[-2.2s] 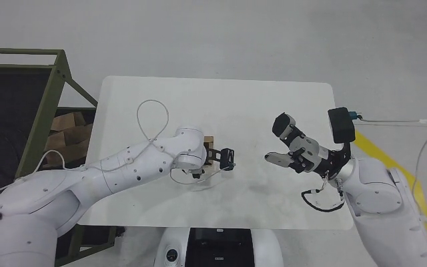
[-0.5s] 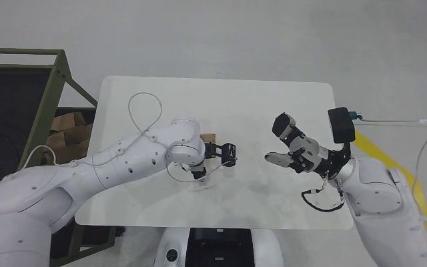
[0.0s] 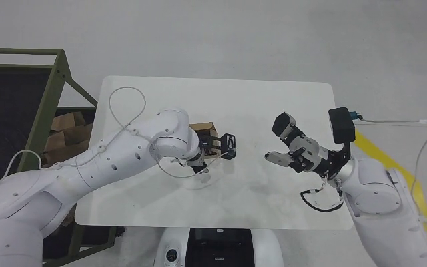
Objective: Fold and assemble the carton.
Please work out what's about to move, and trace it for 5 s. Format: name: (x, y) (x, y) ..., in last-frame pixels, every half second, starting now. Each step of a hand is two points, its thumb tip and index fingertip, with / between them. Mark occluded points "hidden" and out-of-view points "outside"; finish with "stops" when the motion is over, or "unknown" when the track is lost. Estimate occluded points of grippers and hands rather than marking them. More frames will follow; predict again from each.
left robot hand: (207, 172)/(188, 133) (207, 162)/(186, 127) (205, 152)/(181, 121) (194, 143)/(166, 117) (181, 139)/(153, 116) (186, 146)/(159, 122) (191, 152)/(165, 128) (196, 157)/(171, 132) (202, 156)/(178, 131) (211, 156)/(190, 131) (208, 150)/(186, 126)
right robot hand: (265, 156)/(275, 131) (264, 155)/(280, 130) (265, 149)/(283, 126) (264, 140)/(282, 119) (261, 135)/(278, 113) (257, 138)/(274, 116) (252, 141)/(270, 119) (249, 144)/(267, 122) stops

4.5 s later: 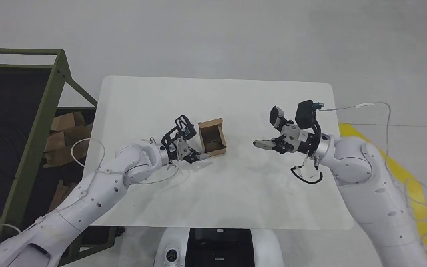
small brown cardboard carton: (212, 139) (211, 136) (210, 133) (209, 132) (209, 132) (208, 131) (208, 131) (209, 133) (211, 137) (212, 140) (213, 143)
left robot hand: (211, 156)/(190, 131) (208, 150)/(186, 126) (204, 145)/(181, 122) (201, 141)/(176, 120) (202, 138)/(177, 120) (202, 134)/(185, 122) (200, 132)/(192, 125) (200, 133)/(194, 128) (199, 134)/(196, 131) (199, 137)/(197, 134) (198, 141)/(197, 138)
right robot hand: (253, 143)/(272, 121) (251, 145)/(269, 122) (249, 146)/(267, 124) (249, 147)/(266, 125) (248, 148)/(265, 125) (246, 147)/(264, 124) (245, 146)/(262, 122) (243, 146)/(261, 122) (242, 147)/(259, 122) (240, 146)/(256, 121) (237, 145)/(253, 119)

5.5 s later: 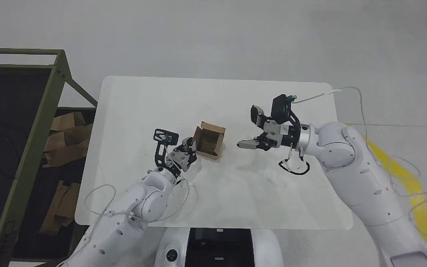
left robot hand: (195, 142)/(193, 138) (197, 146)/(193, 143) (208, 151)/(184, 146) (191, 144)/(158, 139) (191, 142)/(160, 135) (198, 143)/(168, 133) (204, 143)/(176, 131) (208, 146)/(181, 132) (211, 148)/(184, 133) stops
right robot hand: (237, 144)/(253, 119) (232, 144)/(248, 118) (232, 140)/(248, 117) (235, 136)/(255, 116) (233, 139)/(253, 119) (229, 142)/(249, 123) (226, 146)/(244, 127) (222, 147)/(240, 128) (219, 147)/(237, 128) stops

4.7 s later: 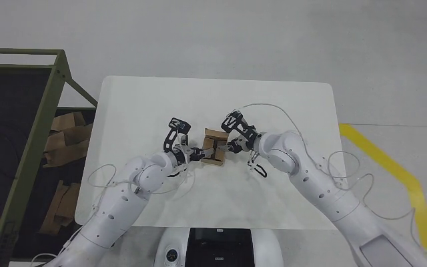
left robot hand: (213, 150)/(187, 136) (212, 146)/(185, 132) (210, 135)/(182, 122) (208, 124)/(180, 112) (209, 124)/(181, 110) (211, 129)/(184, 114) (211, 134)/(185, 117) (214, 138)/(187, 121) (216, 141)/(190, 123) stops
right robot hand: (218, 147)/(236, 128) (218, 147)/(237, 128) (219, 155)/(236, 137) (220, 163)/(236, 145) (219, 163)/(234, 145) (219, 157)/(235, 140) (221, 152)/(241, 135) (224, 152)/(245, 133) (222, 153)/(242, 133) (221, 154)/(239, 135) (220, 155)/(238, 136)

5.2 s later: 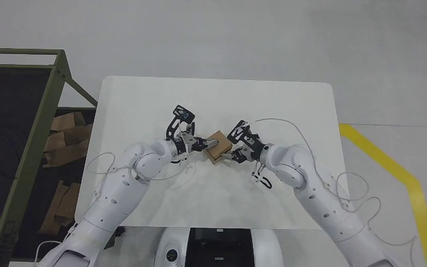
right robot hand: (220, 155)/(237, 136) (220, 155)/(237, 136) (221, 154)/(238, 136) (221, 154)/(238, 136) (221, 156)/(238, 137) (221, 155)/(238, 136) (221, 154)/(238, 136) (222, 153)/(241, 134) (220, 153)/(239, 135) (220, 152)/(238, 134) (224, 147)/(245, 130)

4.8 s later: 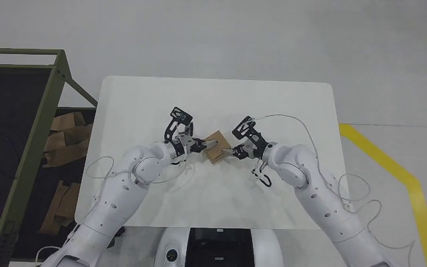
small brown cardboard carton: (217, 147) (216, 147) (216, 147) (216, 147) (216, 147) (216, 146) (218, 146) (220, 144) (217, 137) (218, 132) (219, 130)
left robot hand: (218, 142)/(192, 123) (215, 156)/(191, 130) (216, 160)/(192, 133) (218, 163)/(196, 135) (221, 162)/(199, 134) (223, 160)/(202, 133) (225, 160)/(205, 133) (224, 157)/(208, 135) (223, 149)/(206, 128) (223, 146)/(205, 123) (223, 144)/(206, 121)
right robot hand: (222, 150)/(242, 132) (227, 143)/(250, 126) (232, 140)/(256, 125) (230, 140)/(255, 125) (231, 140)/(256, 125) (230, 140)/(254, 125) (230, 140)/(254, 125) (230, 140)/(254, 125) (239, 133)/(265, 119) (255, 126)/(284, 115) (265, 121)/(296, 112)

